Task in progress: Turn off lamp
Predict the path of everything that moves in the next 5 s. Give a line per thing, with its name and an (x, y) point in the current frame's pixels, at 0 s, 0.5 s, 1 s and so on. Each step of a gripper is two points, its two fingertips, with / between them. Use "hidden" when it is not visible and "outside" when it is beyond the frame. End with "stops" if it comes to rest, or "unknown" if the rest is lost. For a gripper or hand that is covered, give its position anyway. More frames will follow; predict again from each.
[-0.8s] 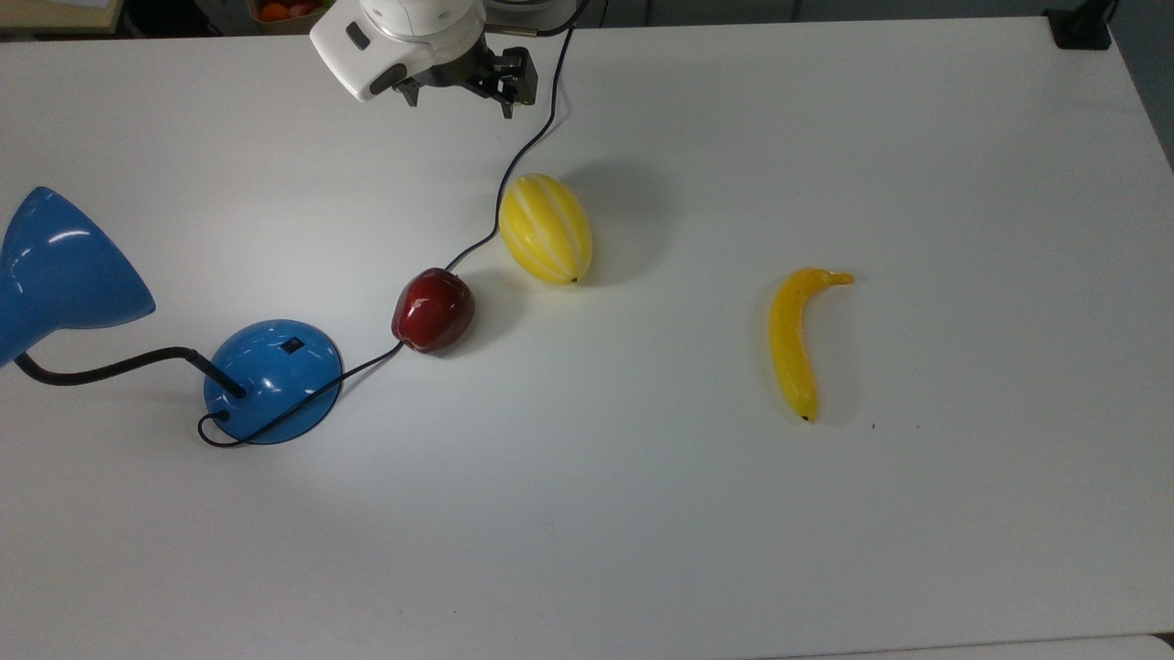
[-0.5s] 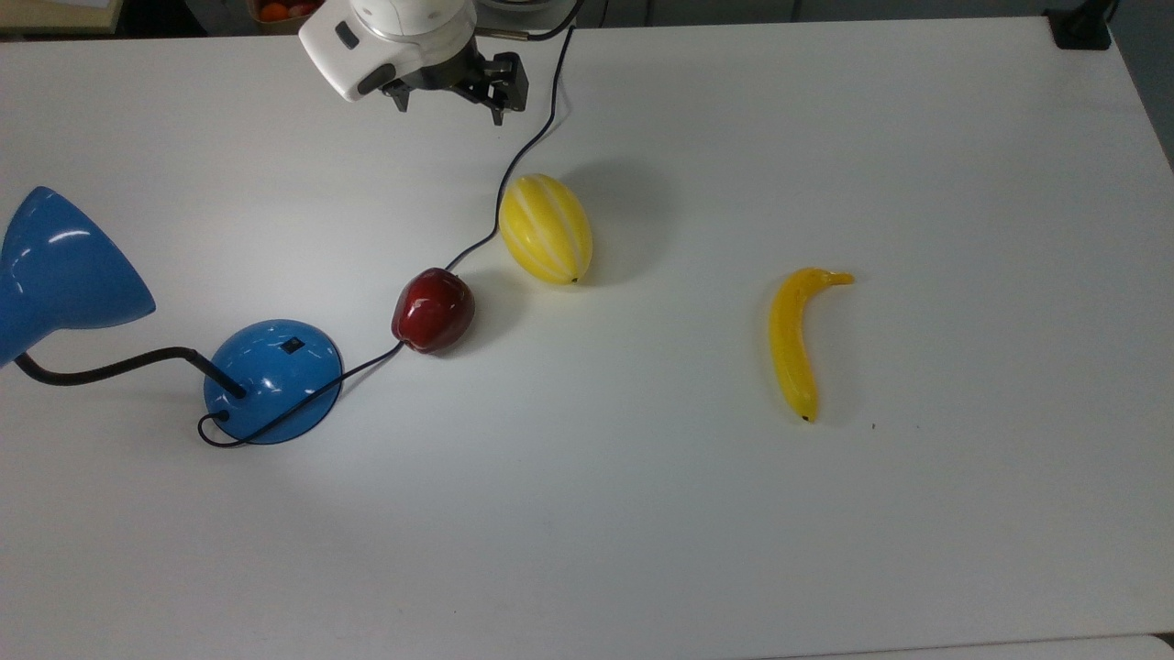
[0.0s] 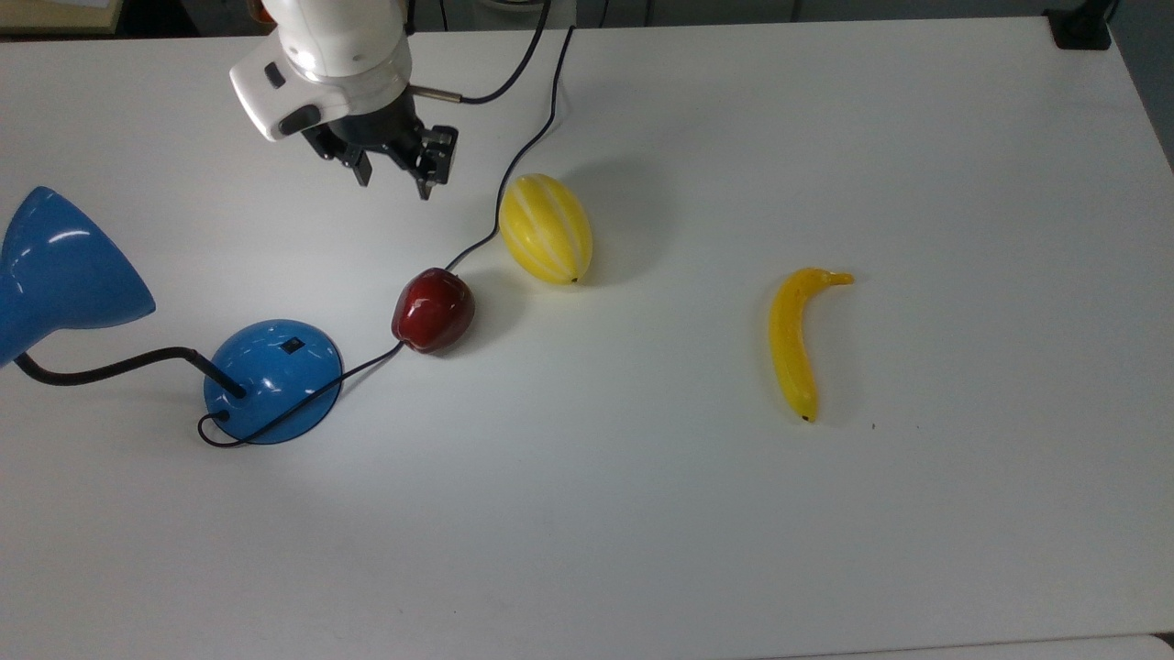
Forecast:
gripper: (367, 175)/(427, 187) (326, 259)/(327, 259) (275, 311)/(276, 311) (274, 329)/(275, 329) (280, 332)/(281, 333) (287, 339)/(288, 339) (288, 339)/(289, 340) (289, 339)/(290, 339) (299, 334)/(299, 334) (307, 327)/(307, 327) (327, 294)/(330, 295)

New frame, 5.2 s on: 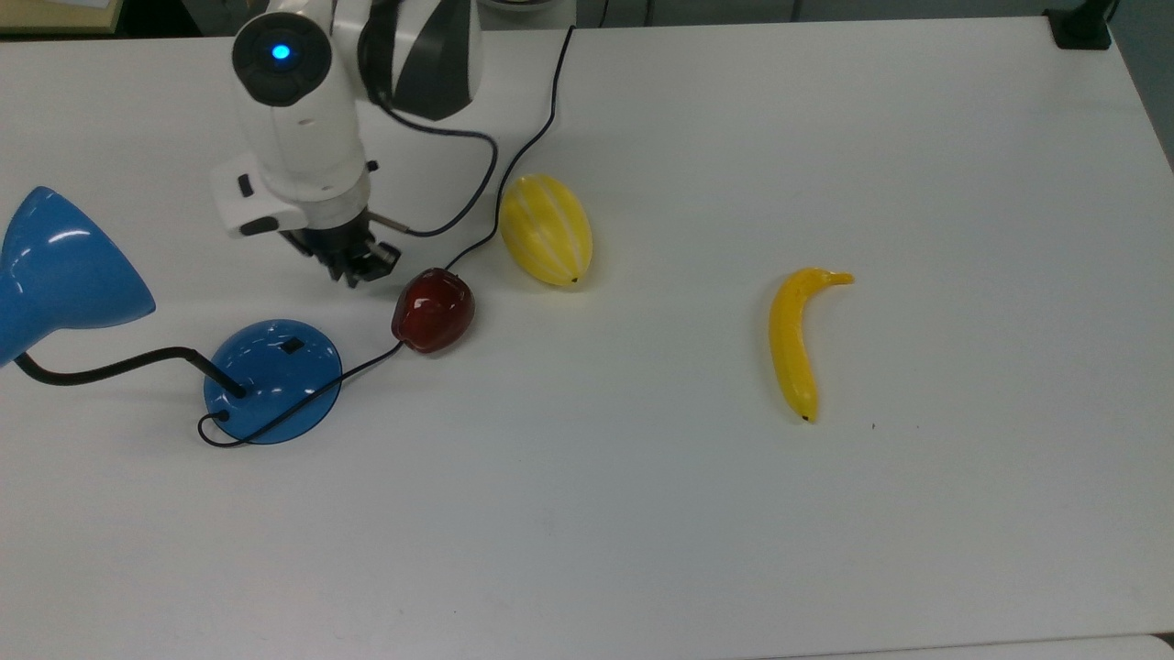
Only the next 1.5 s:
gripper: (342, 273)/(355, 279) (386, 199)/(445, 218) (390, 97)/(477, 110) (380, 57)/(468, 69)

